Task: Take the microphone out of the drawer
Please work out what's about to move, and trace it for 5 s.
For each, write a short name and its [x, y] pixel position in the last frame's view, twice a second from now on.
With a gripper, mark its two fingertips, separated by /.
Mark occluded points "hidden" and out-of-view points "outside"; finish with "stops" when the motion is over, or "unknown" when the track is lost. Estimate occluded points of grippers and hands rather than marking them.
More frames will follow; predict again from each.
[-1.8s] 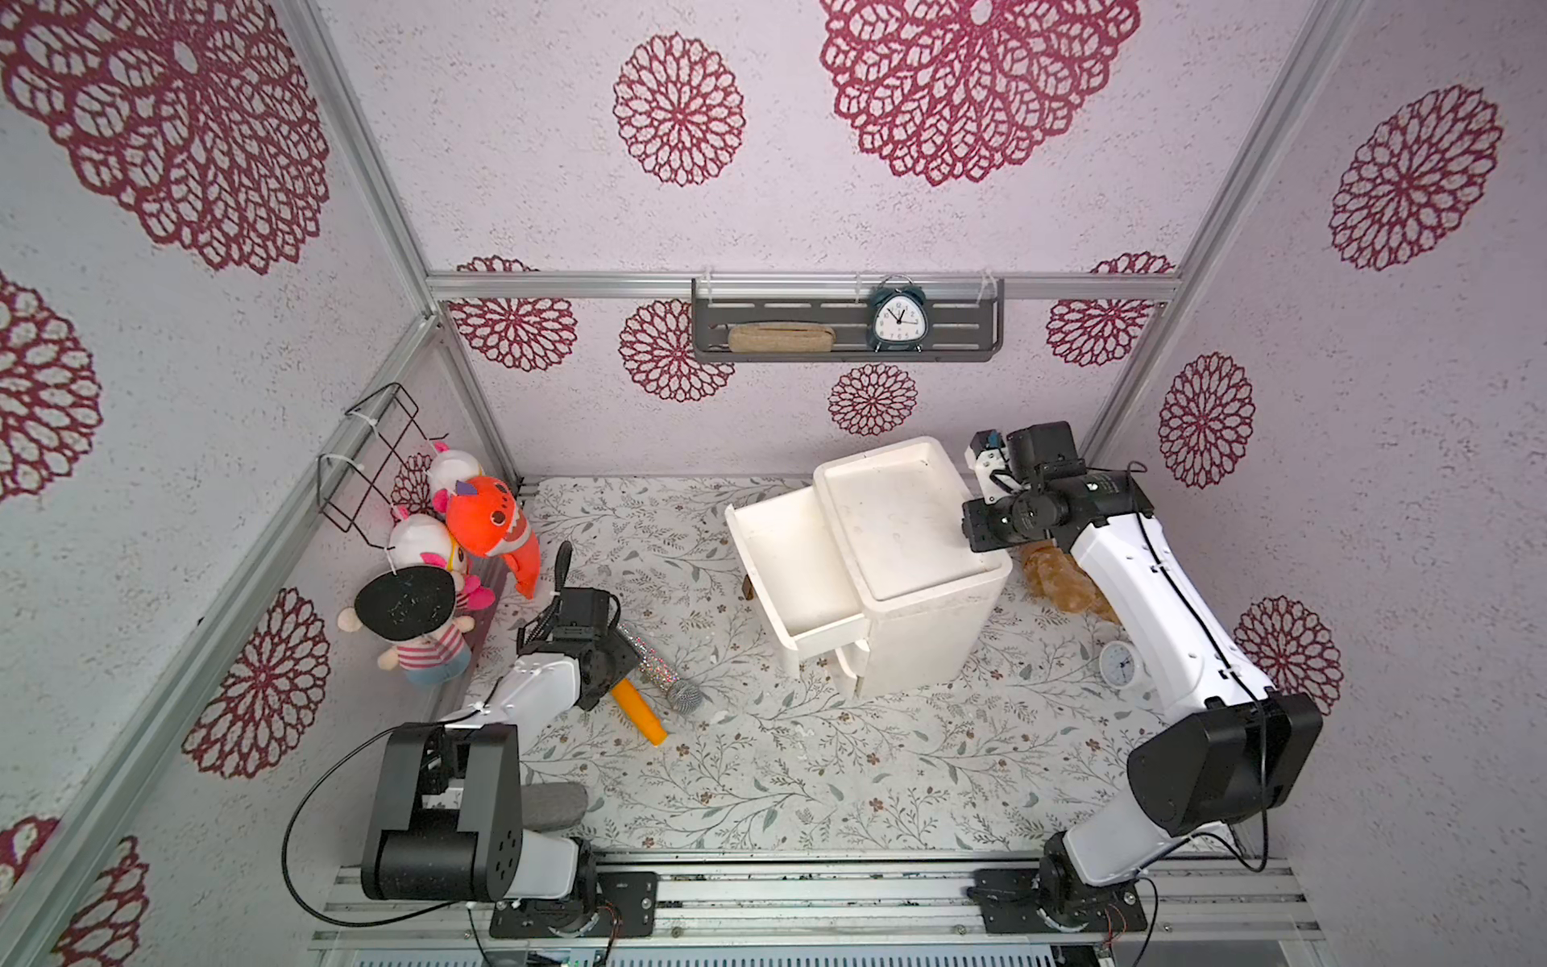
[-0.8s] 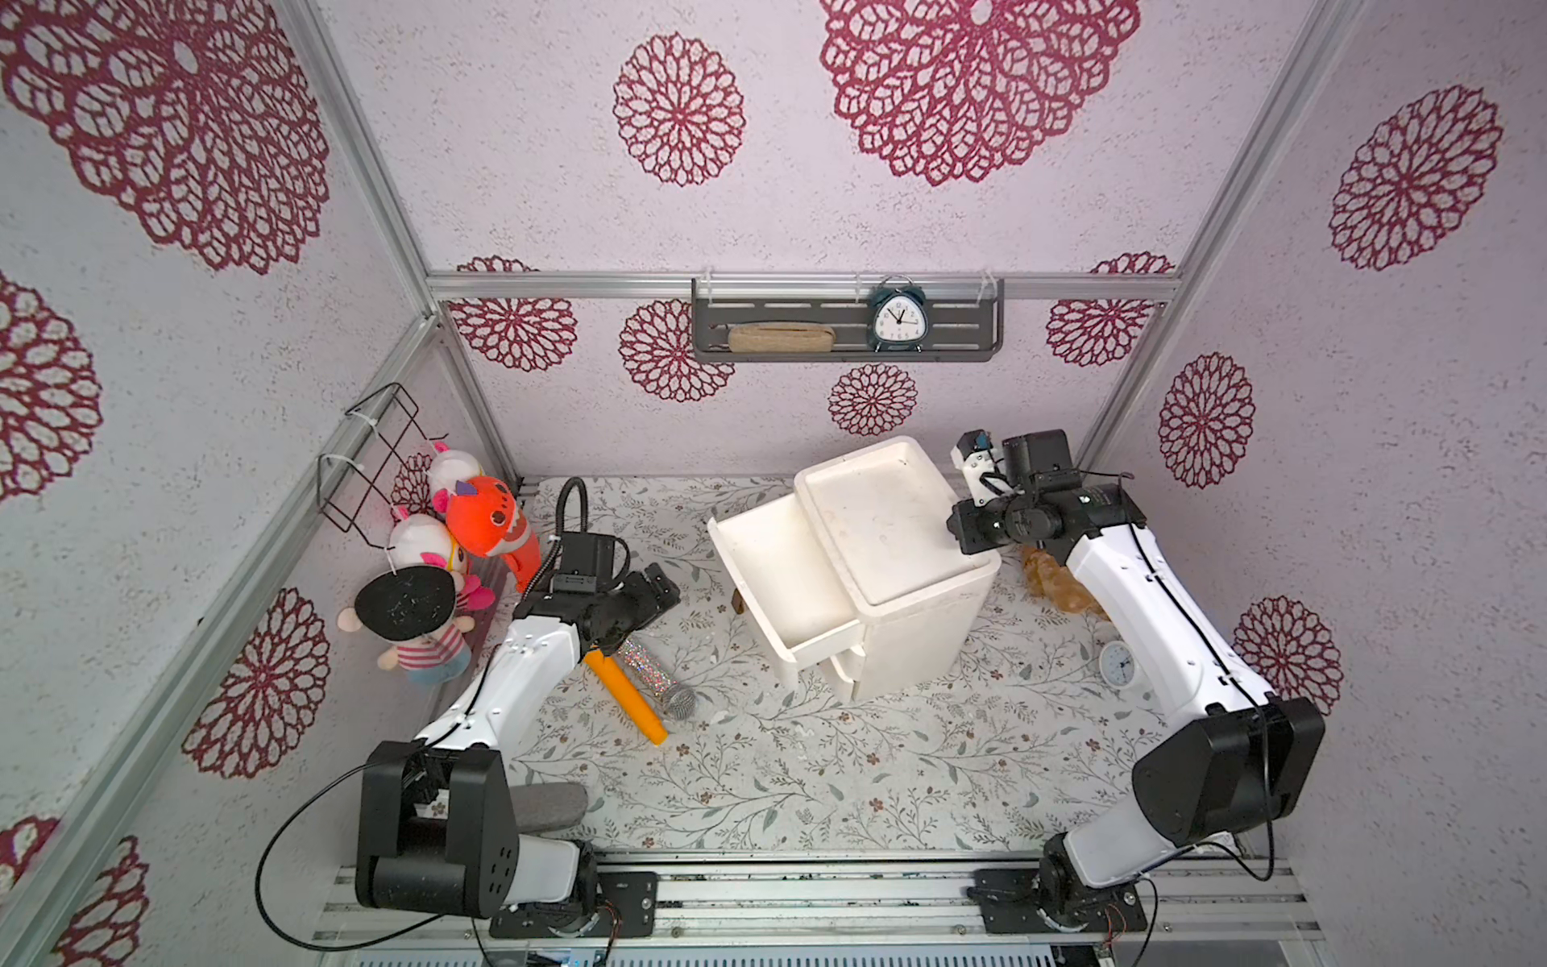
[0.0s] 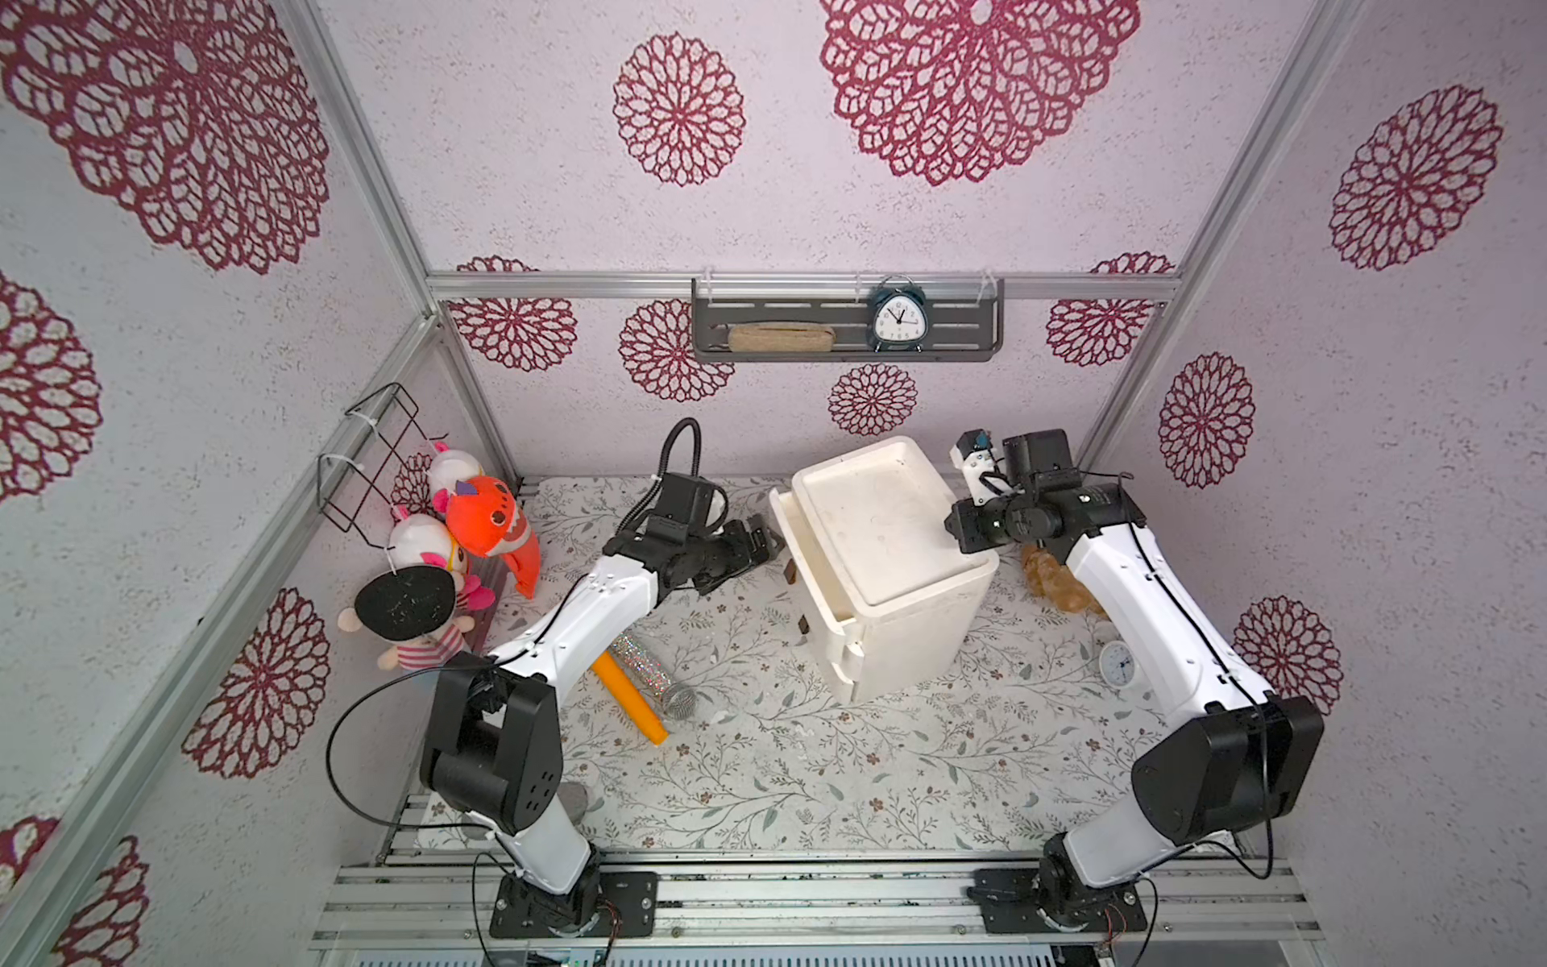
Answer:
white top drawer: [848, 556] [864, 551] [879, 545] stops
white middle drawer: [877, 602] [876, 598] [875, 593] [875, 592] [877, 590] [879, 588] [881, 586] [882, 585] [881, 585] [862, 589] [829, 594]
robot's left gripper: [738, 568]/[783, 544] [767, 562]/[811, 537] [772, 596]/[800, 570] [795, 585]/[806, 568] [804, 580]/[811, 565] [810, 581]/[815, 567] [816, 581]/[819, 570] [818, 579]/[818, 578] [810, 585]/[811, 584] [784, 581]/[784, 580] [753, 588]/[754, 586]

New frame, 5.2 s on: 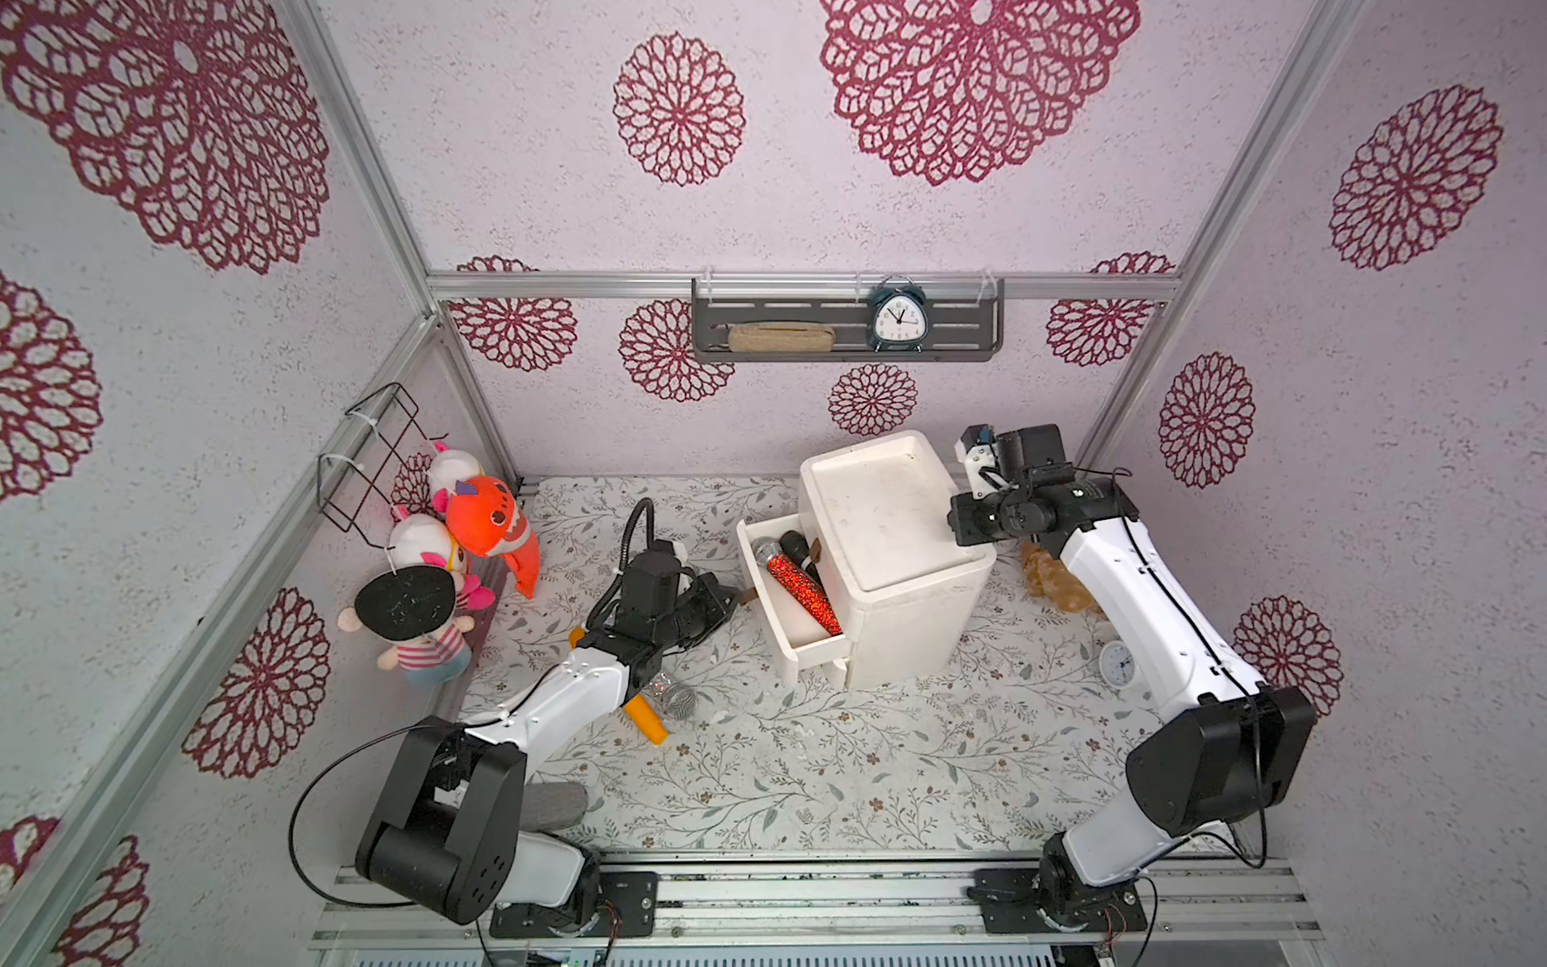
red glitter microphone: [798, 587] [786, 600] [788, 600] [788, 600] [789, 600] [791, 602] [795, 602] [793, 603] [789, 592] [737, 582] [656, 642]
robot's left gripper: [738, 595]/[739, 594] [717, 607]/[719, 606] [703, 576]/[749, 545] [716, 563]/[766, 529] [757, 578]/[790, 553] [768, 593]/[795, 571] [780, 611]/[804, 592] [783, 610]/[802, 596] [772, 588]/[794, 578] [719, 545]/[741, 533] [633, 622]/[656, 609]

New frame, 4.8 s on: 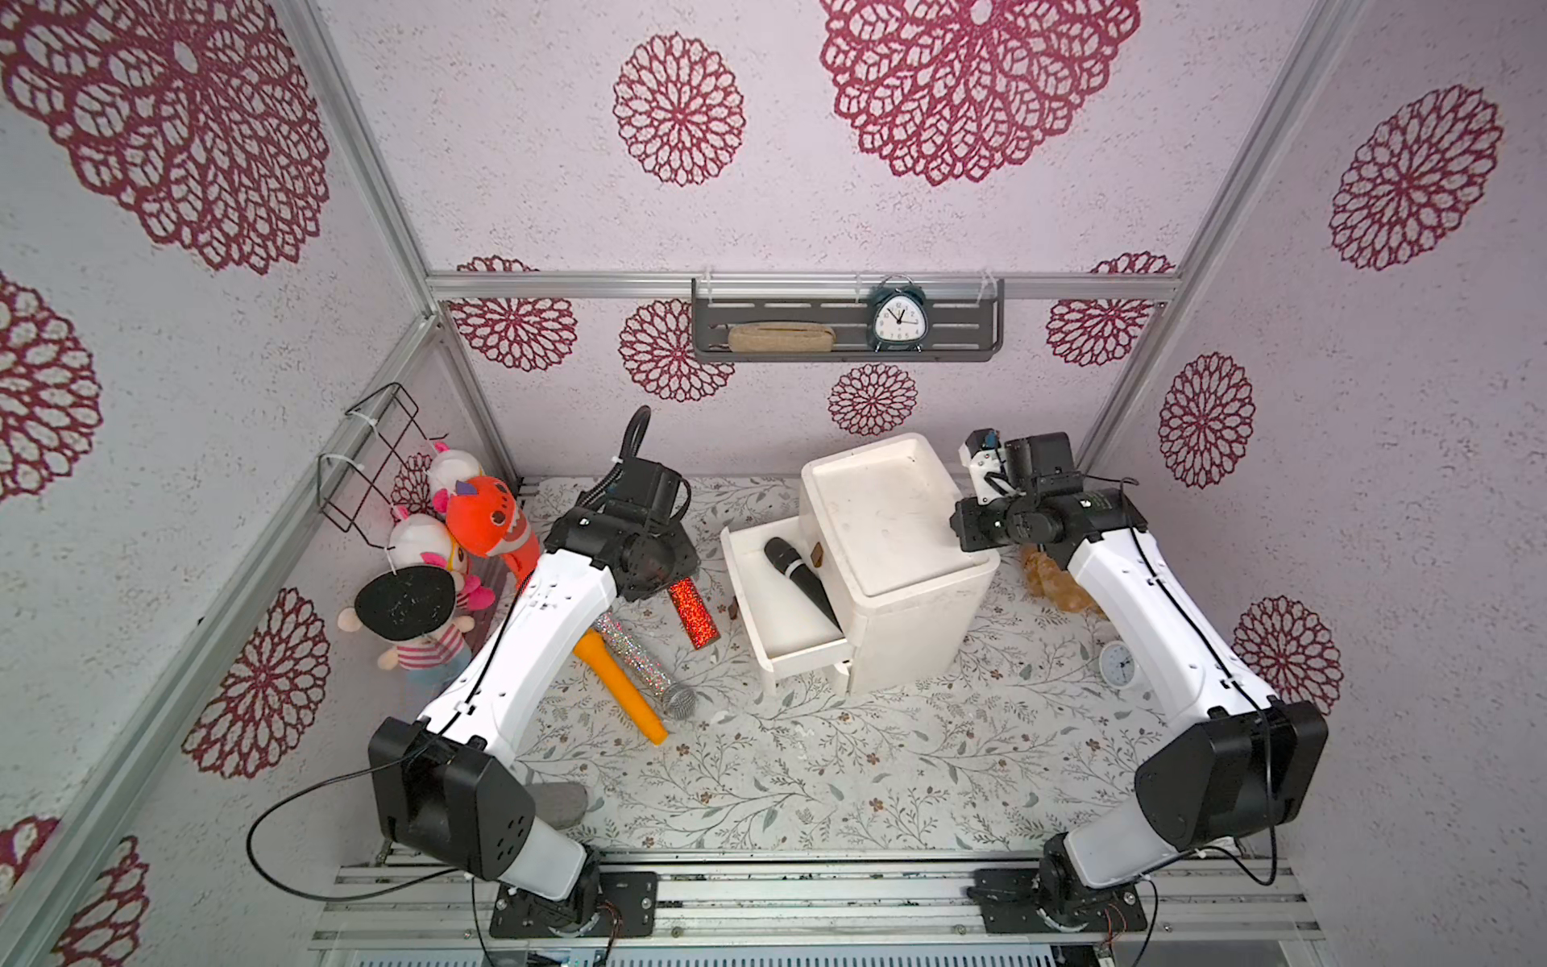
red glitter microphone: [679, 592] [621, 716] [615, 722] [609, 728] stops
robot's left gripper: [663, 574]/[686, 561] [601, 707]/[624, 691] [593, 739]/[613, 721] [593, 737]/[612, 719] [581, 732]/[611, 706] [573, 675]/[623, 630] [634, 615]/[684, 576] [714, 583]/[761, 546] [768, 576]/[800, 550] [770, 592]/[799, 568] [770, 597]/[796, 575]

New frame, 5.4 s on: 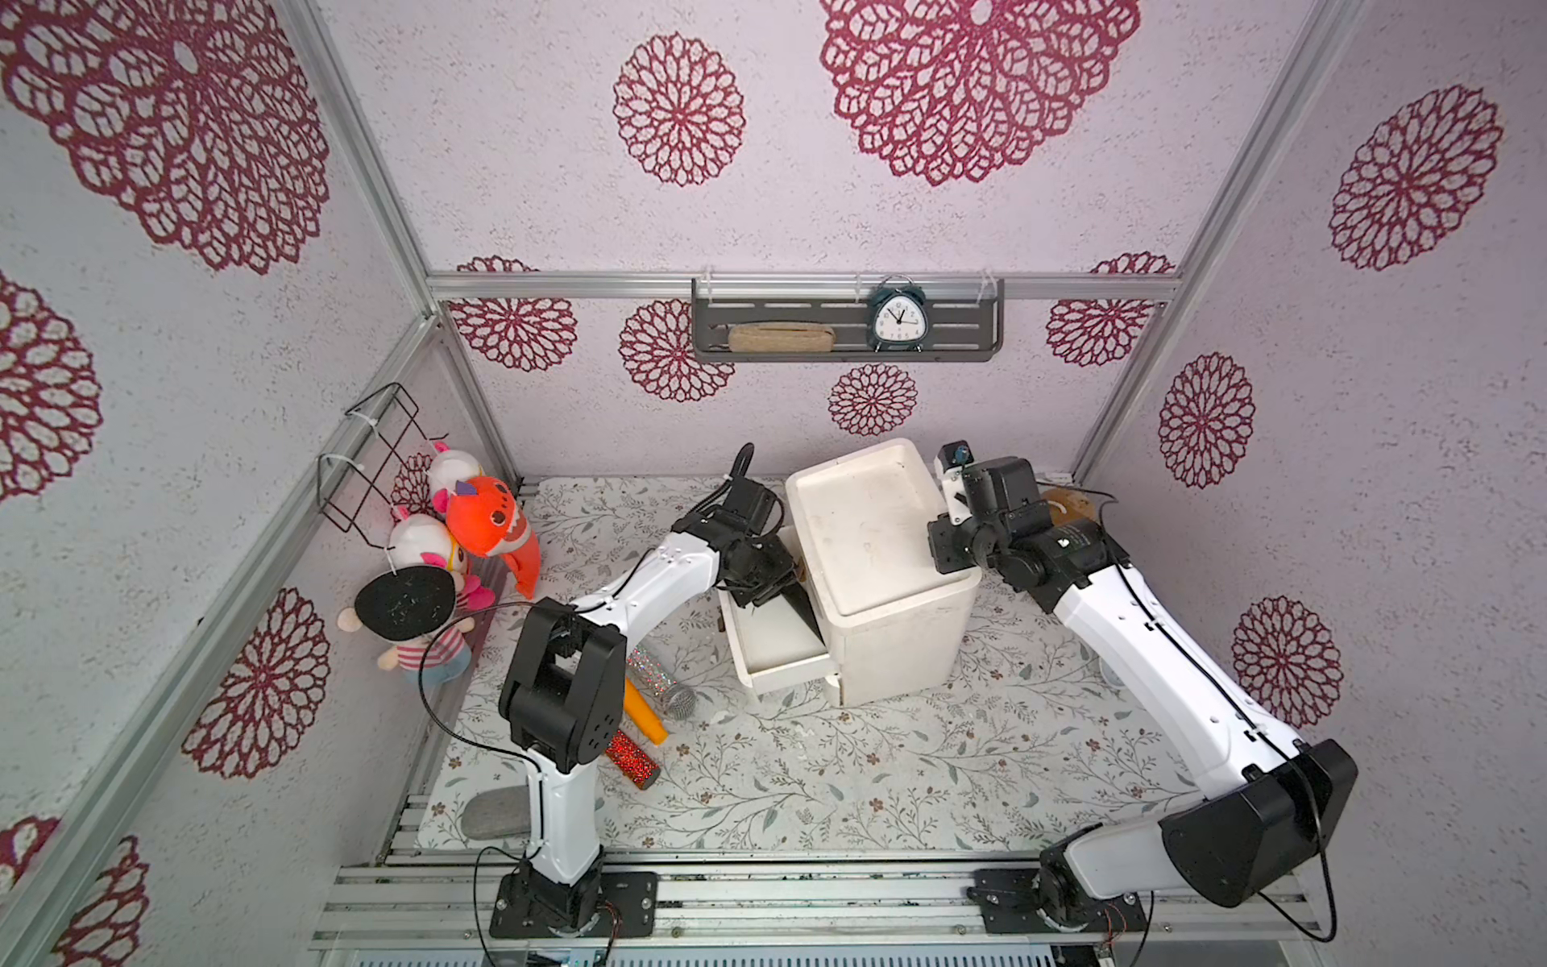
black microphone: [795, 600] [790, 602] [783, 612] [783, 613] [786, 613] [788, 611] [786, 608] [767, 598] [718, 580] [687, 592] [670, 621]
robot's left gripper: [779, 592]/[795, 580] [772, 588]/[773, 587] [763, 591]/[793, 576] [761, 618]/[795, 600] [764, 621]/[800, 599] [779, 611]/[797, 598] [771, 600]/[790, 589] [763, 580]/[783, 570] [718, 553]/[737, 541] [651, 580]/[668, 565] [655, 613]/[673, 599]

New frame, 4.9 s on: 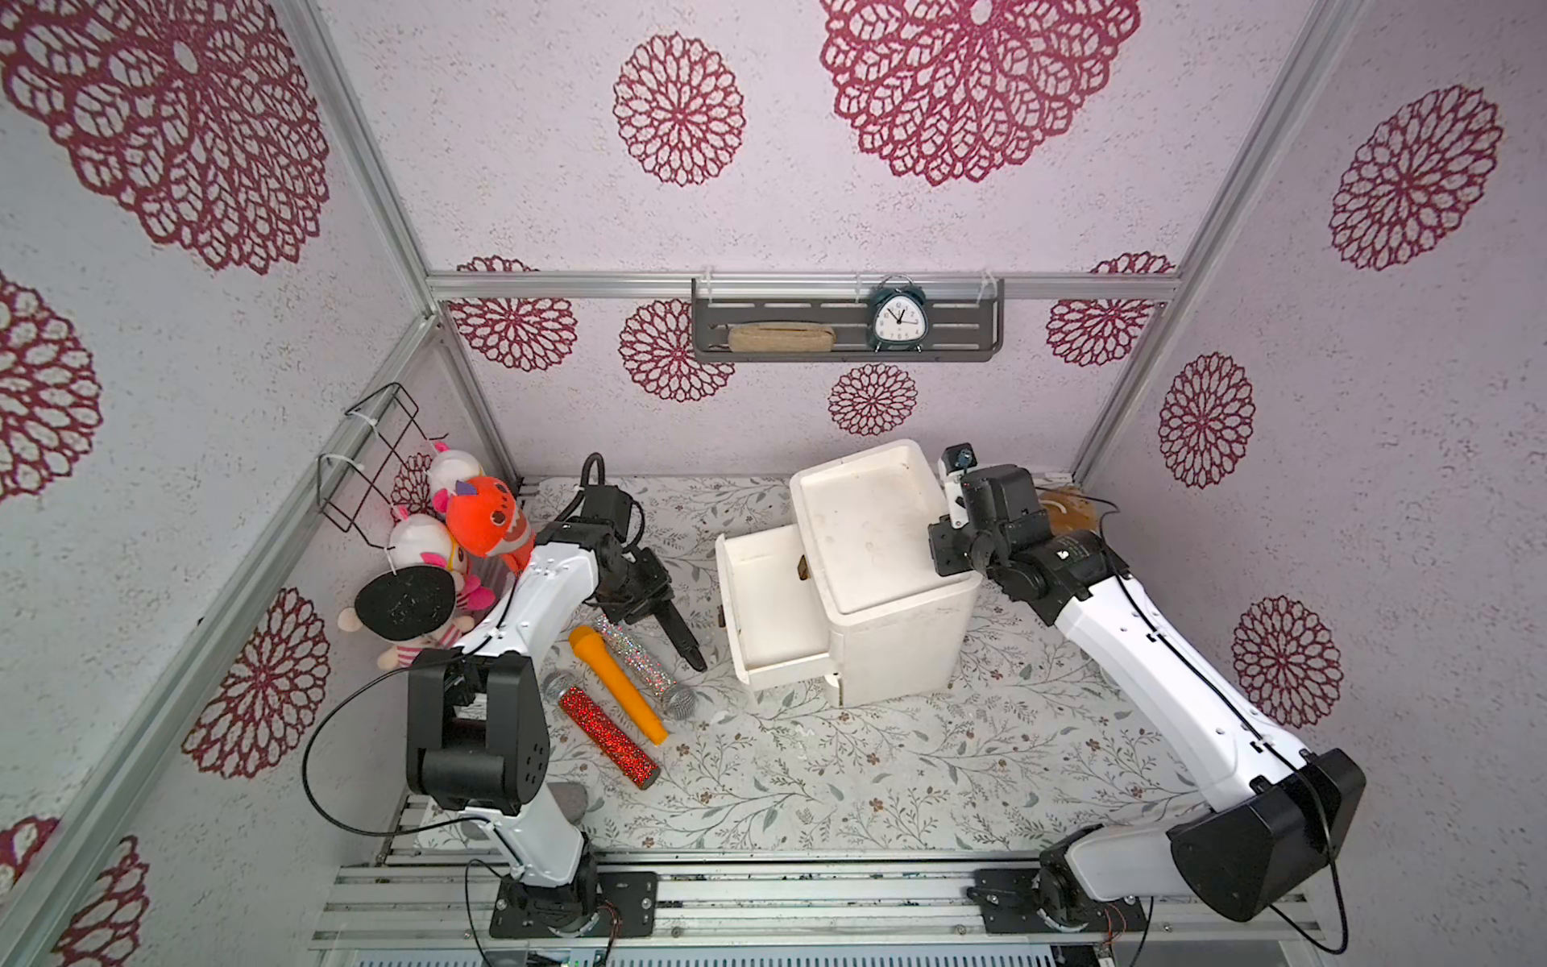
white middle drawer: [786, 604] [786, 604] [786, 604] [786, 604] [786, 604] [786, 604] [789, 601] [800, 595] [850, 587] [876, 584] [880, 583]
black microphone: [670, 619] [670, 636] [670, 646] [671, 655] [674, 661] [682, 655] [693, 650] [703, 646] stops
robot's left gripper: [655, 610]/[672, 596] [657, 629]/[675, 616] [661, 639]/[679, 626] [657, 648]/[675, 635] [653, 655]/[675, 638] [641, 641]/[675, 615] [665, 634]/[706, 609] [689, 634]/[734, 609] [734, 608]/[783, 583] [770, 600]/[815, 575] [760, 624]/[803, 595]

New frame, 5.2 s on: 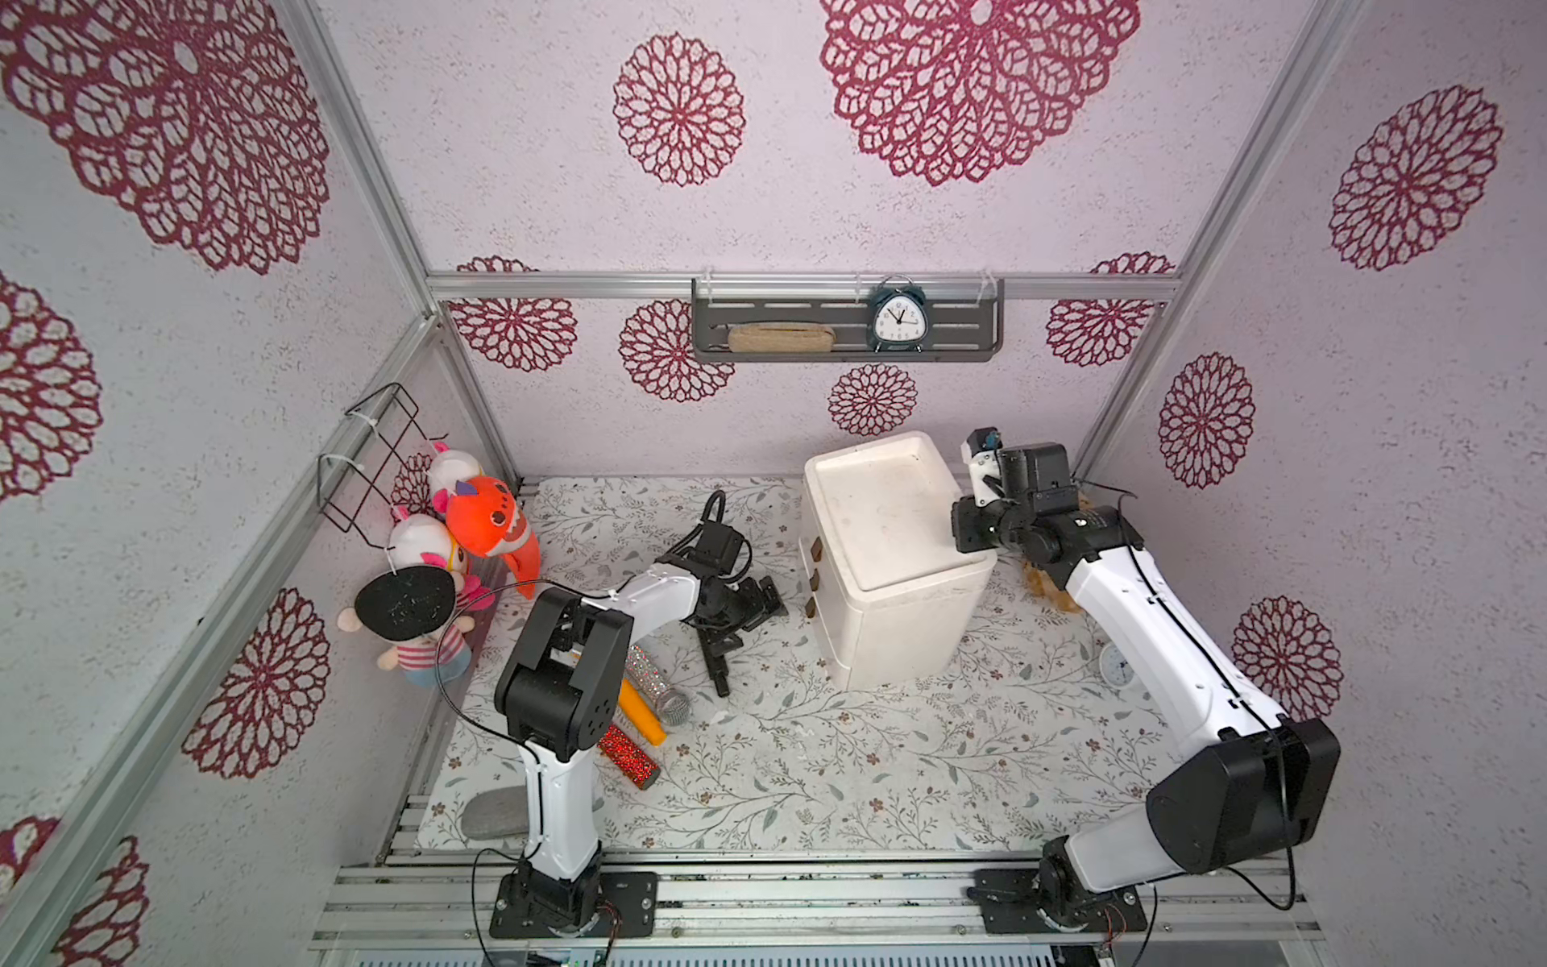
black microphone: [708, 643] [682, 653] stops
robot's left gripper: [743, 642]/[786, 612] [723, 639]/[767, 608] [750, 628]/[789, 594] [783, 621]/[806, 596] [800, 614]/[812, 593] [811, 605]/[817, 589] [814, 607]/[821, 586] [817, 601]/[821, 589] stops

